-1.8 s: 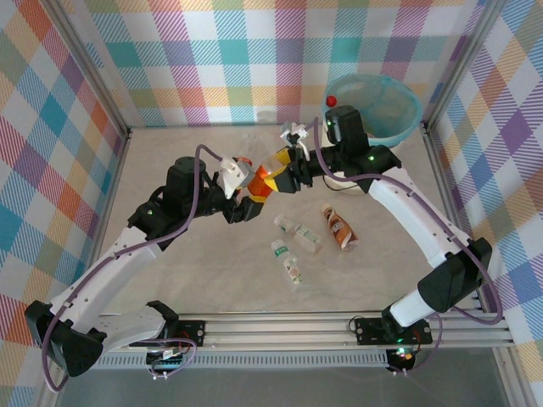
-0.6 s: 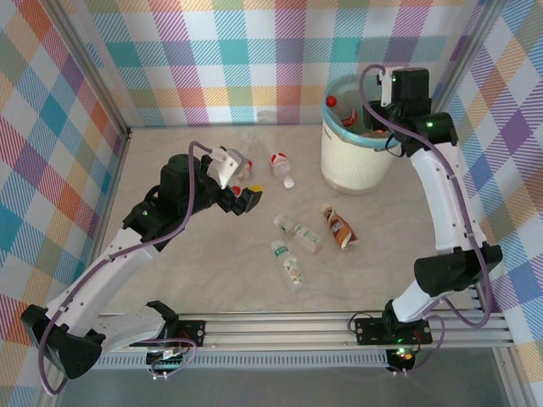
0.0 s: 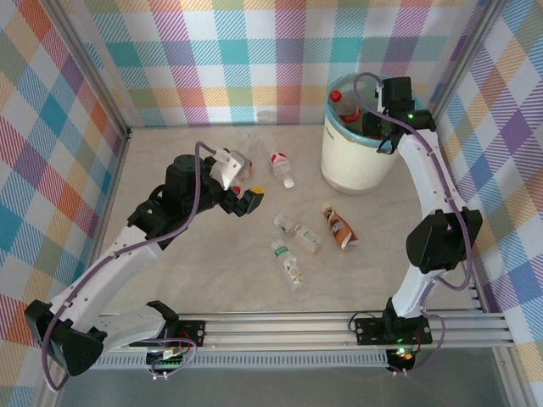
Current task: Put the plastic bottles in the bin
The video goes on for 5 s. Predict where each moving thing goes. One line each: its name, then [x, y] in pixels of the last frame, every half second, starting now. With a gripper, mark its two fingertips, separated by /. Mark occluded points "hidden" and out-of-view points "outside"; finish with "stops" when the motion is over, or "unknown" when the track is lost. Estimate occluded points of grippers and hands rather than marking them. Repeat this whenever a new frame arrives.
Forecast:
clear bottle with red cap and red label: [243, 164] [243, 164] [243, 164] [243, 164] [243, 164] [244, 164] [244, 159] [240, 142] [252, 150] [265, 157] [285, 155]
robot's left gripper: [234, 164]/[260, 187] [234, 164]/[260, 188] [230, 170]/[257, 190] [219, 164]/[250, 172] [227, 164]/[252, 164] [234, 171]/[253, 171] [232, 170]/[247, 170] [233, 155]/[247, 161] [251, 161]/[261, 176] [256, 170]/[264, 187] [248, 160]/[265, 187]
robot's right gripper: [372, 125]/[390, 124] [365, 125]/[387, 125] [365, 114]/[393, 117] [329, 123]/[357, 118] [308, 148]/[333, 139] [313, 149]/[339, 139] [313, 149]/[340, 139] [307, 146]/[332, 135] [281, 148]/[295, 134] [280, 146]/[292, 133] [290, 130]/[301, 121]

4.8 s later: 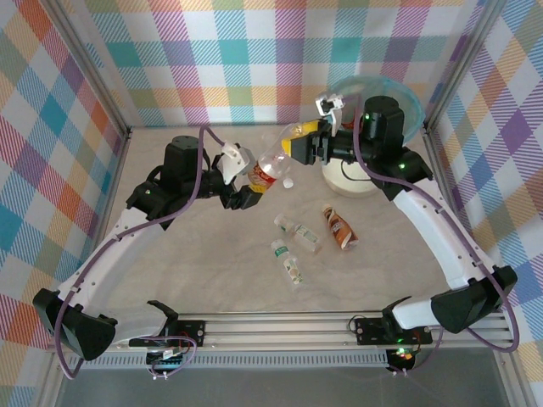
clear bottle with red cap and red label: [272, 162] [303, 144] [334, 126] [365, 109] hidden hidden hidden hidden hidden [364, 121] [364, 121]
robot's left gripper: [253, 167]/[265, 189] [242, 151]/[263, 180] [242, 150]/[264, 176] [244, 149]/[265, 175] [244, 151]/[265, 176] [243, 152]/[264, 177] [243, 152]/[264, 177] [244, 153]/[265, 177] [244, 154]/[265, 178] [241, 144]/[268, 156] [255, 158]/[280, 154]
robot's right gripper: [283, 142]/[292, 133] [332, 92]/[353, 83] [389, 87]/[414, 80] [378, 109]/[400, 103] [376, 125]/[397, 125] [371, 118]/[397, 120] [374, 115]/[402, 119] [388, 116]/[401, 118] [381, 126]/[385, 127] [381, 118]/[395, 122] [373, 127]/[390, 128]

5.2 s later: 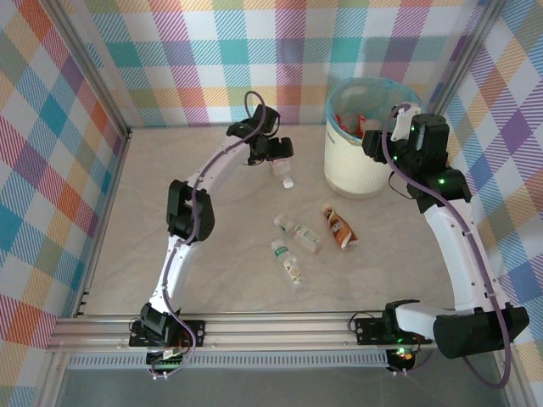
clear bottle with white cap and red label: [277, 159] [274, 159] [271, 159] [267, 139] [281, 148] [284, 154] [284, 152] [301, 132] [360, 94] [369, 103] [367, 110]
robot's left gripper: [261, 158]/[286, 153] [265, 173]/[287, 168] [264, 172]/[280, 170] [248, 134]/[267, 142] [266, 165]/[278, 183] [270, 167]/[281, 187] [268, 165]/[280, 187] [256, 149]/[279, 179] [250, 138]/[277, 167] [254, 141]/[280, 167] [257, 143]/[283, 167]
robot's right gripper: [369, 133]/[385, 134] [370, 133]/[387, 134] [369, 134]/[386, 134] [347, 134]/[362, 130] [320, 137]/[329, 123] [293, 146]/[298, 128] [289, 141]/[292, 130] [301, 120]/[312, 109] [372, 77]/[396, 70] [375, 85]/[397, 80] [366, 85]/[388, 82]

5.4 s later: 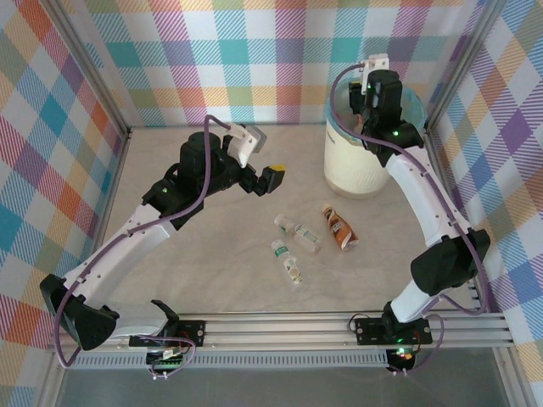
orange-label bottle: [366, 130] [362, 131] [361, 132] [361, 132] [359, 132] [357, 143] [361, 145] stops
clear bottle with red cap and red label: hidden hidden [355, 109] [359, 108] [360, 110] [357, 119] [359, 122] stops
green-label bottle with white cap: [288, 265] [288, 265] [288, 265] [288, 265] [288, 265] [288, 265] [288, 265] [288, 265] [288, 265] [286, 265] [277, 261]
red-capped cola bottle: [351, 129] [350, 128] [354, 138] [354, 138] [352, 140] [350, 150] stops
white bin with blue liner: [370, 137] [369, 137] [368, 137] [368, 137] [366, 138] [363, 147] stops
robot's left gripper: [257, 143]/[283, 167] [253, 144]/[280, 167] [253, 146]/[280, 169] [253, 147]/[279, 170] [253, 148]/[279, 171] [251, 144]/[279, 165] [248, 149]/[277, 166] [240, 188]/[270, 190] [265, 253]/[295, 251] [276, 272]/[305, 271] [272, 269]/[290, 271]
robot's right gripper: [358, 84]/[379, 82] [364, 88]/[384, 88] [366, 95]/[386, 96] [374, 98]/[394, 100] [374, 113]/[396, 115] [368, 122]/[396, 126] [374, 121]/[403, 129] [380, 111]/[409, 121] [360, 115]/[390, 120] [349, 137]/[379, 140] [352, 137]/[384, 139]

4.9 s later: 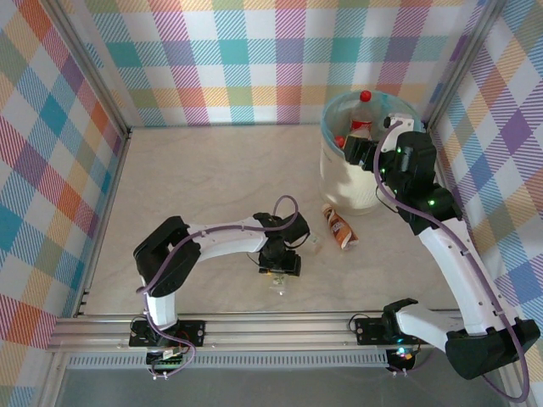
green-label bottle with white cap: [278, 269] [273, 231] [281, 209] [306, 181] [332, 152] [353, 137] [367, 141] [380, 144] [387, 146] stops
robot's left gripper: [274, 272]/[292, 274] [268, 229]/[286, 236] [275, 209]/[289, 224] [289, 211]/[300, 228] [281, 193]/[302, 220] [268, 172]/[294, 201] [263, 178]/[289, 205] [264, 180]/[291, 205] stops
robot's right gripper: [353, 137]/[384, 139] [320, 158]/[343, 147] [295, 195]/[297, 175] [290, 199]/[289, 185] [294, 174]/[298, 164] [379, 100]/[397, 95] [383, 115]/[398, 110] [387, 128]/[401, 127] [383, 128]/[404, 130] [398, 110]/[418, 112] [392, 125]/[402, 126]

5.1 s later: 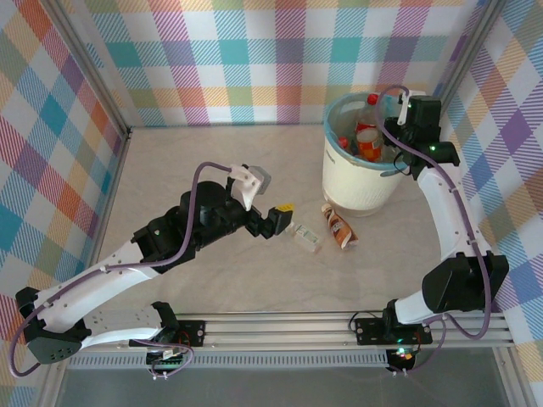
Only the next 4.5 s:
clear square bottle with pale label: [300, 234] [300, 234] [300, 234] [300, 234] [300, 234] hidden hidden [285, 178] [297, 181] [302, 186]
robot's left gripper: [264, 181]/[292, 205] [257, 186]/[286, 206] [254, 211]/[287, 217] [283, 244]/[313, 236] [301, 246]/[329, 236] [289, 241]/[309, 233] [271, 226]/[291, 223] [276, 202]/[296, 211] [290, 204]/[305, 221] [293, 208]/[308, 225]
robot's right gripper: [392, 125]/[402, 126] [396, 123]/[405, 124] [391, 122]/[414, 127] [406, 130]/[432, 135] [390, 148]/[413, 153] [387, 151]/[410, 157] [384, 153]/[406, 158] [343, 150]/[358, 146] [304, 160]/[312, 151] [299, 163]/[305, 157]

